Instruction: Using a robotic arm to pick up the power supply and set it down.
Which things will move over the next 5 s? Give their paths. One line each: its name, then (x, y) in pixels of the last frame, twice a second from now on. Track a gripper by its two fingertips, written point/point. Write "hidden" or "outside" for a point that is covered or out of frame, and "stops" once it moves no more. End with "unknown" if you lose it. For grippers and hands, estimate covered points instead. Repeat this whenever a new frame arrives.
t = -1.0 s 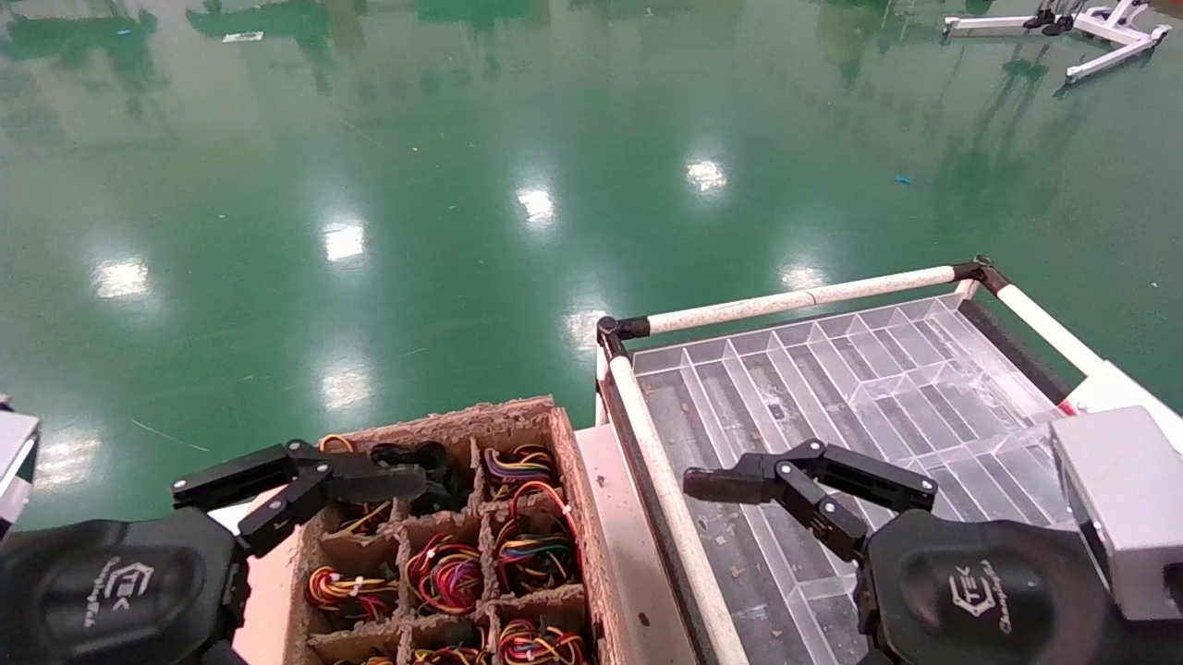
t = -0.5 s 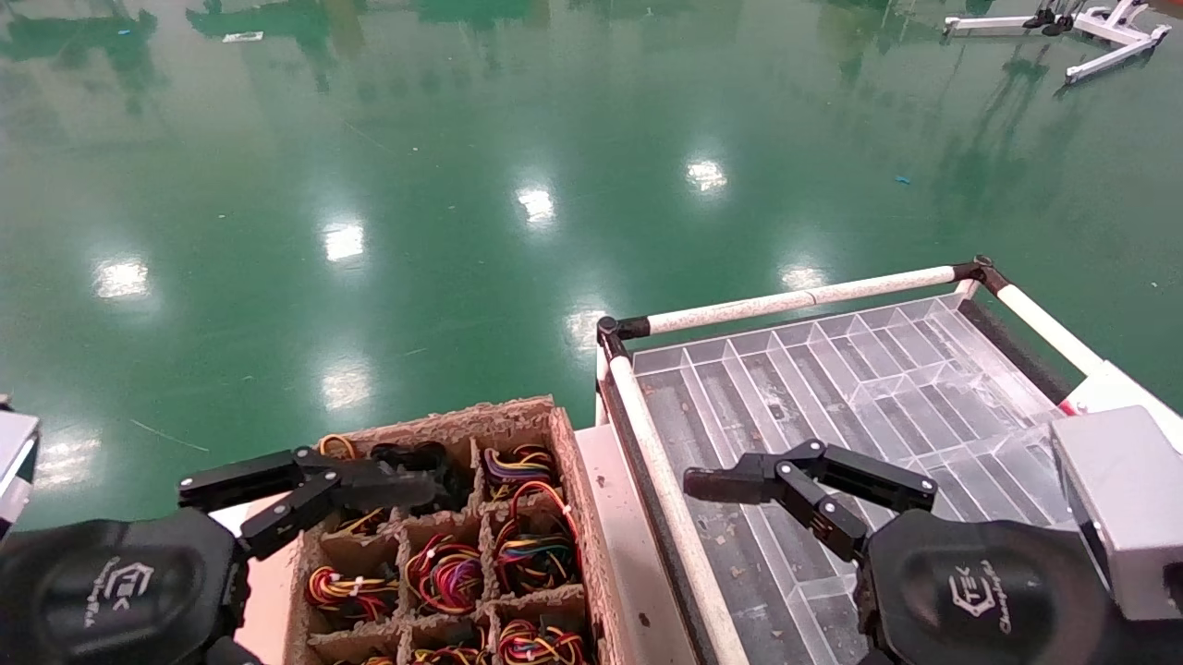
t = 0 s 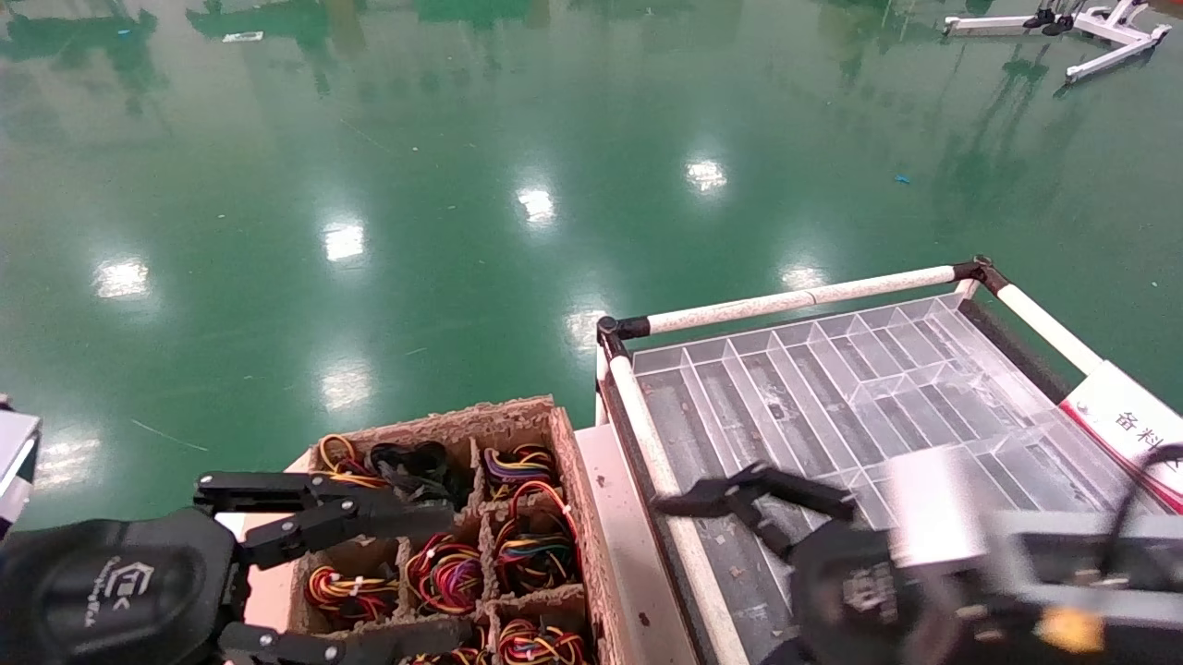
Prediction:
gray power supply with colorful wires: (543, 648) (543, 648) (543, 648) (543, 648) (543, 648) (538, 602) (568, 527) (621, 433) (674, 339) (687, 315) (674, 337)
robot's left gripper: (442, 645)/(442, 505) (456, 595)/(455, 541) (458, 573)/(458, 561) (458, 572)/(458, 562) (458, 572)/(458, 562) (458, 581)/(457, 554) (450, 620)/(450, 522) outside/(433, 491) outside/(423, 480) stops
robot's right gripper: outside/(654, 554) outside/(580, 601) outside/(551, 606) outside/(543, 614) outside/(543, 644) (535, 587)/(535, 577) (561, 339)/(563, 330) (644, 195)/(646, 187) (680, 223)/(681, 216) (646, 246)/(646, 240) (639, 257)/(639, 251)

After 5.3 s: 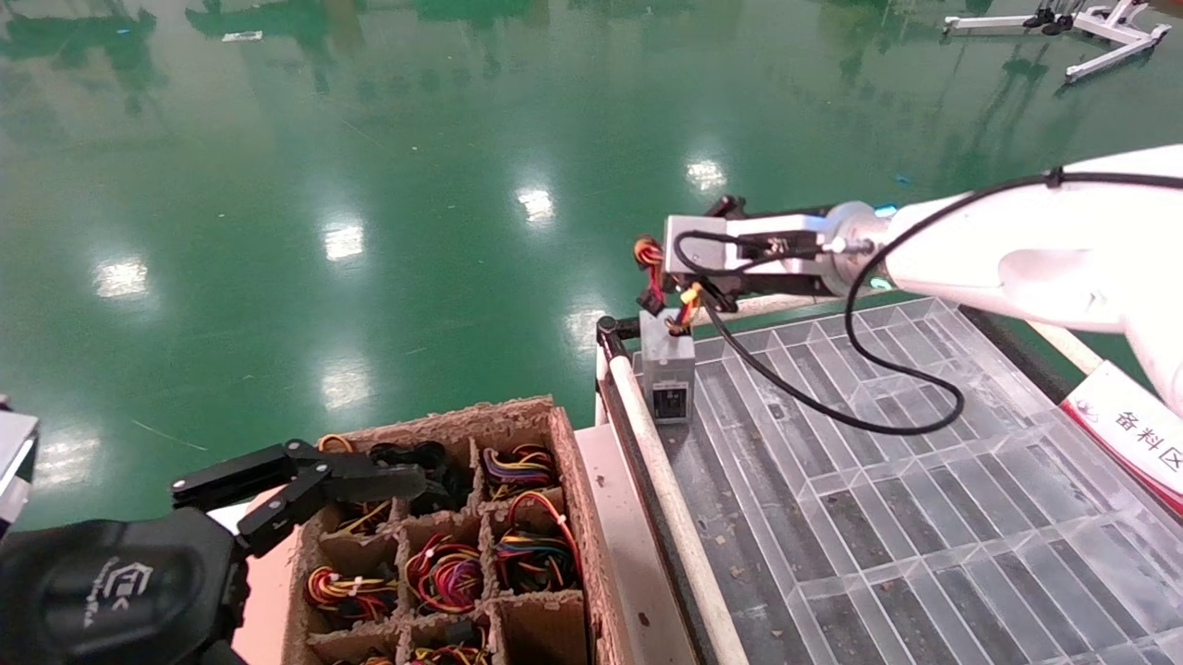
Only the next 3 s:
robot's right gripper: (663, 269)/(663, 264) (682, 287)/(682, 281) (678, 288)/(680, 271) (669, 295)/(677, 250) (656, 321)/(681, 255) (659, 360)/(694, 285) (671, 462)/(699, 363)

